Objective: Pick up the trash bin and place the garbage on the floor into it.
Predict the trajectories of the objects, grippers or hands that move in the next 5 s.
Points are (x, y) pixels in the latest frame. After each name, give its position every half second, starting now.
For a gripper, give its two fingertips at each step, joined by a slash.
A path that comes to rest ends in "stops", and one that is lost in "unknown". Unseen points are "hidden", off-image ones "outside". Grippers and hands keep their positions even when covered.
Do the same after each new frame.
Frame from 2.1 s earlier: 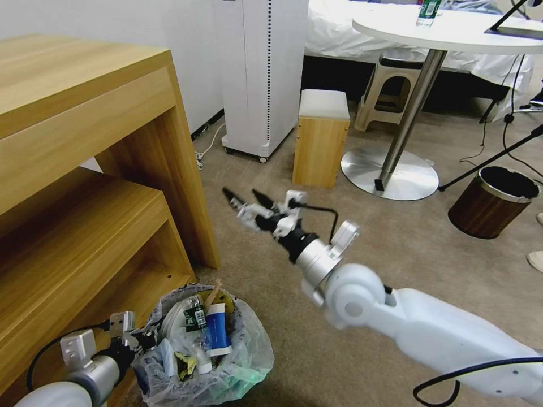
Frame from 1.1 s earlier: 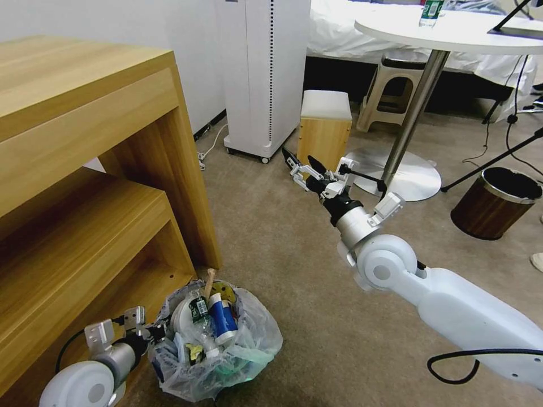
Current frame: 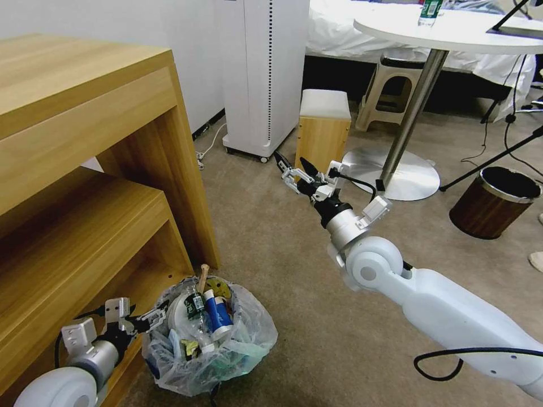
robot's left gripper: (135, 309)/(169, 303) (134, 302)/(169, 296) (132, 295)/(169, 290) (122, 281)/(163, 278) (117, 273)/(161, 270) (114, 274)/(160, 273) (113, 281)/(160, 281) (114, 289)/(161, 292) stops
robot's right gripper: (303, 160)/(277, 153) (303, 161)/(277, 155) (315, 168)/(289, 164) (360, 172)/(332, 166) (426, 178)/(394, 169) (462, 203)/(422, 192) (463, 233)/(420, 222) (436, 244)/(395, 234) (438, 240)/(397, 231) stops

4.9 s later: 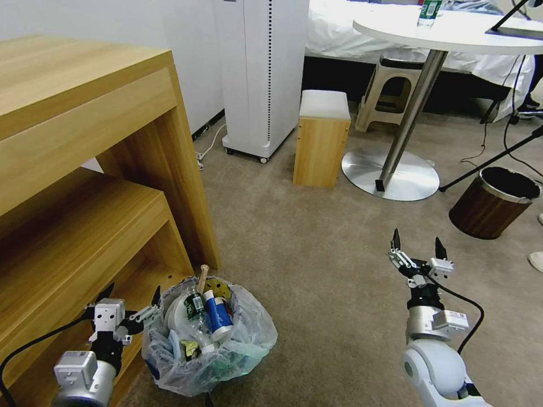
trash bin with plastic liner: (208, 337) (209, 336) (214, 311) (217, 290) (223, 256) (225, 247) (236, 240) (271, 238) (323, 246) (383, 266) (444, 287)

